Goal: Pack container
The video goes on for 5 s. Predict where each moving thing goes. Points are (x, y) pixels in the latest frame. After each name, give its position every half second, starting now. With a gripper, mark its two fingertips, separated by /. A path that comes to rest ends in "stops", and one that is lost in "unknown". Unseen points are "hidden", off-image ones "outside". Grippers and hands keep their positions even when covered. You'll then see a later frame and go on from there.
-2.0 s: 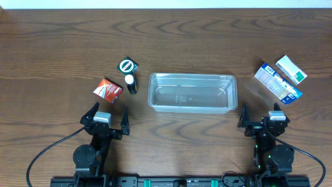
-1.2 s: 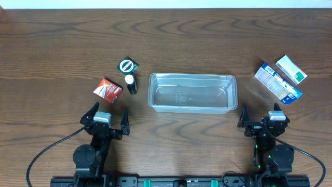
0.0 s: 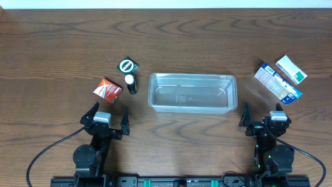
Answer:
robot's right gripper: (247, 103)/(276, 105) (248, 103)/(277, 104) (253, 94)/(284, 95) (252, 63)/(284, 63) (271, 60)/(304, 61) (267, 73)/(296, 67) (268, 79)/(294, 75) (267, 83)/(286, 80) (270, 82)/(286, 80) (271, 82)/(284, 80) (272, 80)/(288, 76)

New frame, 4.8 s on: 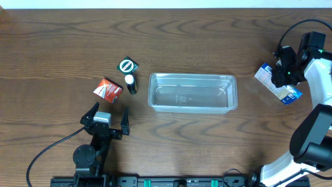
blue KoolFever box: (278, 84) (278, 84) (281, 78) (270, 64) (234, 52) (203, 72) (203, 81) (203, 87) (204, 89) stops
robot's right gripper: (273, 81)/(286, 77) (273, 84)/(280, 82) (275, 84)/(278, 83) (279, 59)/(283, 59) (229, 56)/(231, 54) (200, 75)/(201, 72) (204, 82)/(205, 80) (200, 87)/(200, 85) (203, 90)/(203, 88) (205, 91)/(207, 82) (205, 93)/(209, 83)

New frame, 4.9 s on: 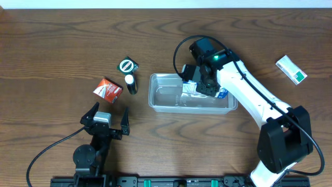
blue KoolFever box: (205, 89) (205, 94) (204, 97) stops
robot's right gripper: (205, 91)/(209, 81) (203, 99)/(207, 90) (195, 103)/(200, 96) (161, 92)/(167, 86) (163, 95)/(169, 93) (172, 98)/(176, 97) (175, 96)/(179, 95) (178, 96)/(183, 95) (175, 94)/(180, 93) (174, 97)/(178, 96) (172, 98)/(181, 95)

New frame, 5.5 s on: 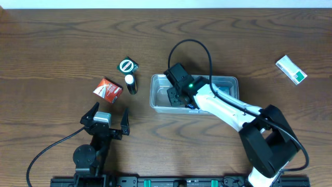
white Panadol box: (291, 70) (291, 70) hidden (291, 70) (291, 70) (289, 69) (289, 69) (290, 65) (254, 66) (210, 87) (197, 98)
robot's right gripper: (172, 97)/(182, 94) (184, 76)/(207, 70) (263, 52)/(293, 52) (274, 65)/(300, 62) (280, 73)/(304, 71) (277, 72)/(300, 70) (284, 72)/(295, 72) (283, 73)/(292, 74) (256, 52)/(268, 49) (218, 81)/(227, 73) (213, 85)/(220, 78)

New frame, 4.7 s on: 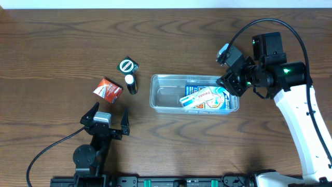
white Panadol box: (197, 98) (197, 98) (197, 97) (197, 96) (197, 95) (197, 94) (198, 95) (199, 96) (203, 97) (208, 98) (214, 100)
robot's right gripper: (217, 82)/(226, 73) (194, 91)/(203, 83) (171, 106)/(179, 99) (170, 107)/(177, 102) (167, 101)/(173, 97) (161, 94)/(167, 90) (164, 93)/(171, 89) (167, 97)/(174, 94) (172, 96)/(179, 93) (181, 91)/(187, 89) (184, 95)/(194, 91)

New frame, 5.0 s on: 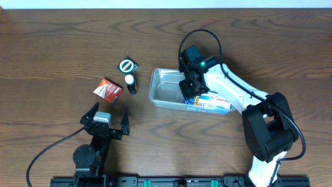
robot's left gripper: (99, 103)/(126, 108) (99, 103)/(126, 108) (99, 103)/(126, 108) (99, 103)/(126, 108) (99, 103)/(126, 108) (99, 103)/(126, 108) (99, 103)/(126, 108) (99, 103)/(126, 108) (107, 100)/(133, 109) (105, 94)/(132, 101) (99, 88)/(125, 95)
robot's right gripper: (184, 95)/(194, 91) (181, 97)/(193, 92) (177, 106)/(188, 97) (175, 104)/(186, 94) (187, 71)/(208, 58) (257, 52)/(284, 55) (291, 56)/(319, 64) stops

